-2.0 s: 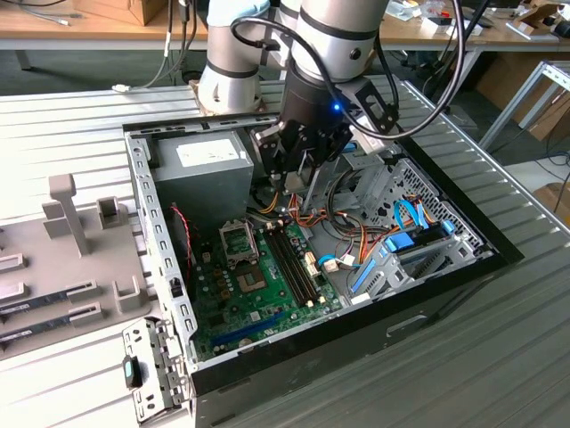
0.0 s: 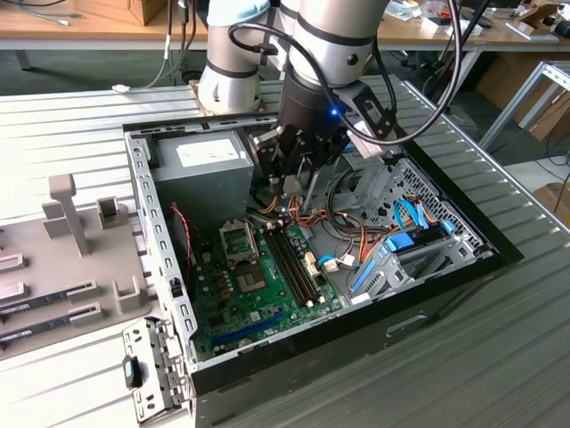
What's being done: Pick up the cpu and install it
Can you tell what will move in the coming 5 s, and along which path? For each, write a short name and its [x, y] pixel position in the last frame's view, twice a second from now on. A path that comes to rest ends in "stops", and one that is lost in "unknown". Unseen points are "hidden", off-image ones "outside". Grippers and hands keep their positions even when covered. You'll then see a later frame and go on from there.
small grey square CPU: [291, 185] [291, 187] [291, 188] [291, 189] [291, 191] [291, 192] [291, 193] [292, 194] stops

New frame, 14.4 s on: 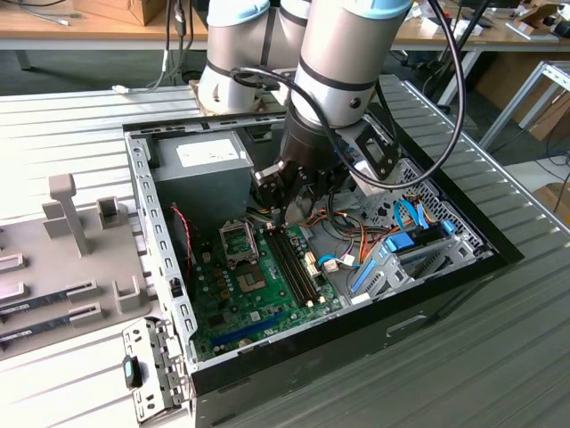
small grey square CPU: [293, 214] [293, 215] [294, 217] [294, 218] [294, 219] [294, 220] [294, 221] [294, 222] stops

